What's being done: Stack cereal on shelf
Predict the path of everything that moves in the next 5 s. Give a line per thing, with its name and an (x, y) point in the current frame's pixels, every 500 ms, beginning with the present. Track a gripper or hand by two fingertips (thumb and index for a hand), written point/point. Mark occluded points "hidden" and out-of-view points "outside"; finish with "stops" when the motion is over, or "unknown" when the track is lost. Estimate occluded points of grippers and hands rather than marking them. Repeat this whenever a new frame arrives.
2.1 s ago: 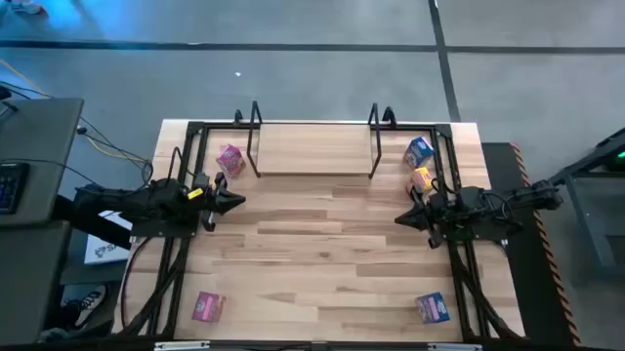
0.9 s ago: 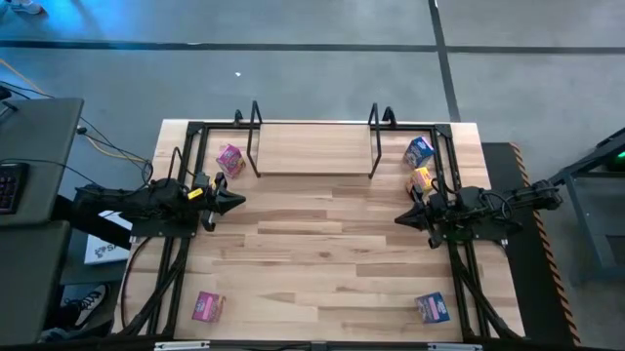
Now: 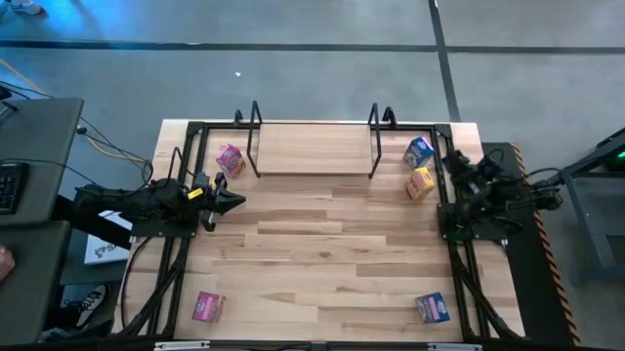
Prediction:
yellow cereal box: (420, 184) (420, 184) (420, 184) (420, 184) (420, 184) (420, 184) (420, 184) (419, 185) (389, 193) (339, 137) (344, 129)
robot's right gripper: (448, 151)/(448, 151) (425, 144)/(429, 140) (425, 172)/(445, 167) (420, 175)/(441, 170) (414, 185)/(433, 180) (413, 187)/(431, 182) (413, 185)/(427, 182) (414, 185)/(422, 183) (387, 189)/(390, 187) (344, 137)/(348, 131) (342, 130)/(345, 123)

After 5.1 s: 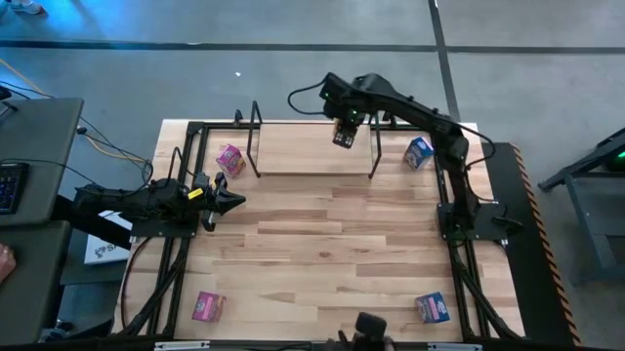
black handheld camera: (363, 340) (357, 333) (360, 330) (363, 328) (366, 328) (373, 333) hidden hidden hidden hidden hidden
hand on the right: (390, 349)/(388, 340) (395, 348)/(382, 323) (399, 346)/(382, 316) (402, 343)/(386, 312) (405, 343)/(387, 311) outside outside outside outside outside outside
robot's left gripper: (245, 200)/(245, 200) (245, 200)/(245, 200) (245, 200)/(245, 200) (245, 200)/(245, 200) (245, 200)/(245, 200) (245, 200)/(245, 200) (245, 200)/(245, 200) (245, 200)/(245, 200) (245, 200)/(245, 200) (245, 200)/(245, 200) (227, 164)/(226, 165)
robot's right gripper: (345, 130)/(348, 123) (351, 134)/(352, 127) (348, 131)/(349, 125) (351, 132)/(352, 123) (352, 134)/(354, 121) (346, 127)/(349, 115) (331, 145)/(332, 134) (341, 171)/(339, 158) (349, 172)/(346, 158) (368, 177)/(366, 165) (368, 164)/(366, 155)

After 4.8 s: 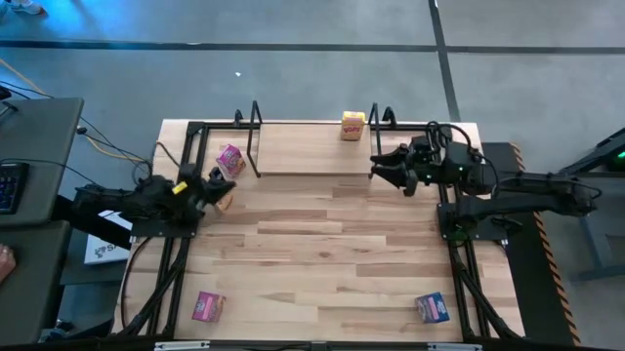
yellow cereal box: (218, 195) (218, 195) (218, 195) (218, 195) (218, 195) (218, 195) (218, 195) (219, 195) (225, 198) (252, 208) (301, 178)
robot's left gripper: (234, 181)/(234, 181) (226, 158)/(227, 163) (208, 177)/(221, 182) (203, 181)/(218, 185) (207, 181)/(221, 185) (209, 185)/(223, 190) (210, 190)/(225, 196) (212, 191)/(226, 196) (215, 195)/(225, 198) (240, 203)/(248, 207) (300, 166)/(306, 175)
robot's right gripper: (371, 168)/(369, 159) (360, 165)/(361, 156) (360, 166)/(360, 156) (360, 166)/(360, 156) (359, 168)/(360, 159) (359, 168)/(360, 159) (359, 169)/(360, 159) (359, 169)/(360, 159) (359, 169)/(360, 159) (359, 169)/(360, 159) (366, 153)/(364, 142)

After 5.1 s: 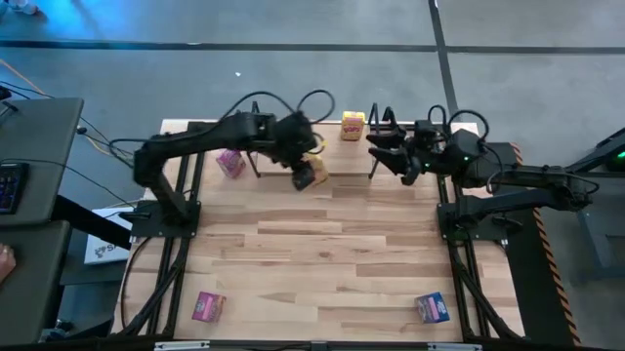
yellow cereal box: (312, 170) (344, 153) (353, 147) (355, 145) (354, 146) (349, 150) (345, 154) stops
robot's left gripper: (308, 159)/(314, 169) (343, 152)/(348, 162) (352, 141)/(357, 150) (353, 139)/(358, 148) (352, 140)/(357, 150) (353, 143)/(357, 153) (349, 141)/(356, 155) (343, 120)/(352, 135) (323, 140)/(324, 140) (334, 170)/(334, 170) (329, 165)/(329, 165)

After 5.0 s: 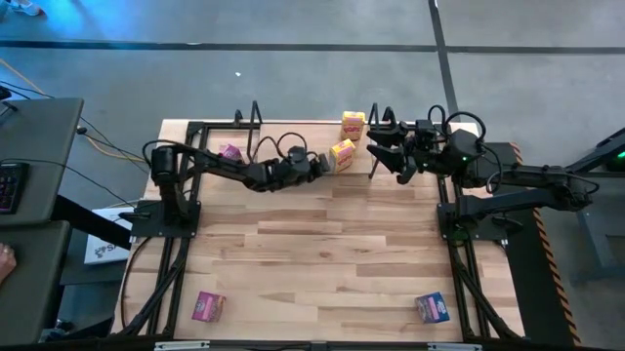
yellow cereal box: (342, 156) (346, 154) (348, 153) (355, 152) (355, 152) (355, 152) (356, 152) (356, 152) (356, 152) (356, 148) (356, 145)
robot's left gripper: (329, 165)/(329, 165) (335, 155)/(335, 155) (335, 155)/(335, 155) (342, 149)/(342, 149) (333, 121)/(333, 121) (309, 97)/(309, 97) stops
robot's right gripper: (368, 146)/(367, 134) (367, 146)/(367, 135) (367, 146)/(367, 134) (367, 145)/(367, 133) (362, 145)/(368, 139) (365, 183)/(365, 183) (355, 182)/(355, 182) (350, 174)/(350, 174) (357, 166)/(357, 166) (351, 163)/(351, 163) (349, 156)/(349, 156)

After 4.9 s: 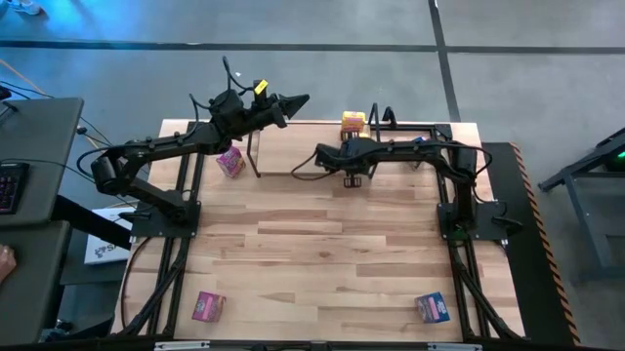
robot's left gripper: (309, 96)/(309, 96) (309, 96)/(309, 96) (308, 95)/(308, 95) (307, 92)/(307, 92) (303, 98)/(303, 98) (273, 144)/(273, 144) (265, 159)/(265, 159) stops
robot's right gripper: (349, 157)/(349, 157) (357, 165)/(357, 165) (363, 154)/(363, 154) (357, 157)/(357, 157) (352, 168)/(352, 168) (345, 190)/(345, 190) (343, 181)/(343, 181) (341, 177)/(341, 177) (364, 149)/(370, 142) (412, 139)/(427, 131) (412, 144)/(427, 137)

